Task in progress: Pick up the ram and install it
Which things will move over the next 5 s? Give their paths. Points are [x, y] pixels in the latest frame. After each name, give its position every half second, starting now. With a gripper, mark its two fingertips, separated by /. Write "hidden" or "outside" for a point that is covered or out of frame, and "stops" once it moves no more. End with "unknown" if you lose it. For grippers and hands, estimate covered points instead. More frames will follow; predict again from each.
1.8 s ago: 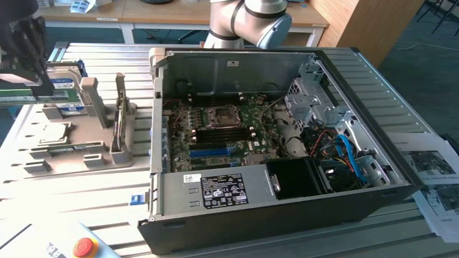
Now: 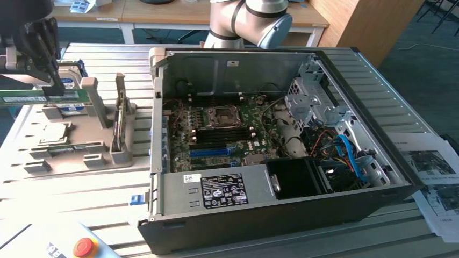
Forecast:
green RAM stick: [34, 97] [35, 97] [35, 97] [37, 97] [37, 97] [39, 97] [41, 97] [44, 97] [49, 97] [54, 98] [61, 98]
black robot gripper: [54, 96]/[56, 93] [55, 96]/[57, 93] [56, 95]/[58, 93] [57, 95]/[59, 92] [58, 95]/[60, 92] [59, 95]/[61, 92] [61, 95]/[62, 92] [63, 95]/[65, 92] [68, 96]/[70, 93] [73, 96]/[74, 93] [80, 97]/[81, 94]

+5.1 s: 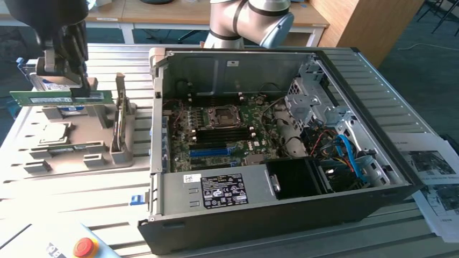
green RAM stick: [62, 98] [69, 98] [75, 99] [81, 99] [86, 99] [92, 100] [98, 100] [104, 101] [108, 101] [109, 101] [114, 101]
black robot gripper: [81, 97]/[82, 94] [87, 97]/[88, 95] [93, 97]/[94, 95] [99, 98]/[100, 95] [104, 98]/[105, 96] [110, 99]/[111, 96] [115, 99]/[116, 96] [122, 100]/[123, 97] [125, 100]/[126, 97] [127, 100]/[128, 97] [131, 100]/[132, 97]

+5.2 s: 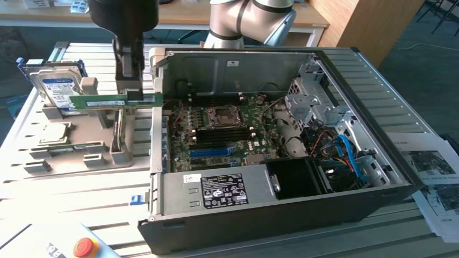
green RAM stick: [118, 101] [128, 101] [138, 101] [146, 101] [154, 101] [161, 101] [169, 100] [176, 100] [184, 100] [191, 100] [197, 100]
black robot gripper: [135, 100]/[136, 97] [146, 100]/[146, 97] [155, 100]/[156, 97] [164, 100]/[165, 97] [172, 100]/[172, 97] [179, 100]/[180, 97] [187, 100]/[187, 97] [194, 100]/[194, 97] [201, 100]/[201, 97] [208, 100]/[208, 97] [214, 100]/[214, 98]

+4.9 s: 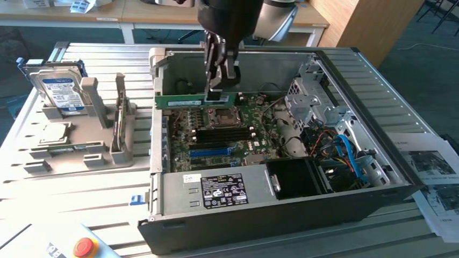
green RAM stick: [196, 100] [201, 101] [206, 101] [211, 102] [213, 101] [213, 100] [214, 100] [214, 97] stops
black robot gripper: [213, 100]/[213, 97] [218, 101]/[218, 98] [224, 101]/[224, 98] [229, 101]/[229, 98] [231, 101]/[231, 98] [231, 100]/[231, 97] [232, 99]/[232, 96] [232, 96]/[232, 93] stops

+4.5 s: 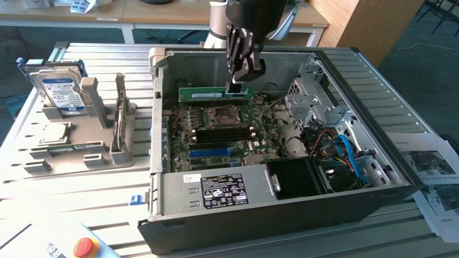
green RAM stick: [217, 94] [217, 95] [217, 97] [217, 98] [218, 98] [222, 98] [227, 98] [229, 98] [230, 99] stops
black robot gripper: [235, 92]/[235, 90] [234, 94]/[234, 91] [234, 96]/[234, 93] [234, 97]/[234, 94] [235, 97]/[235, 94] [239, 97]/[239, 94] [244, 97]/[244, 94] [247, 97]/[247, 95] [248, 99]/[248, 96] stops

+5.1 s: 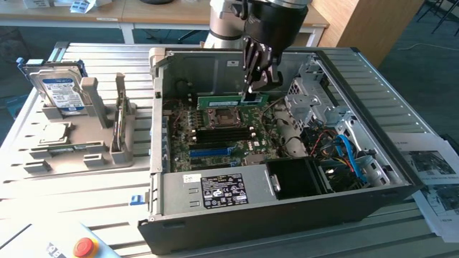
green RAM stick: [232, 102] [232, 100] [232, 99] [231, 98] [231, 96] [230, 94] stops
black robot gripper: [250, 101]/[250, 98] [249, 100]/[249, 97] [248, 98]/[248, 95] [248, 97]/[248, 94] [247, 96]/[247, 93] [246, 93]/[246, 90] stops

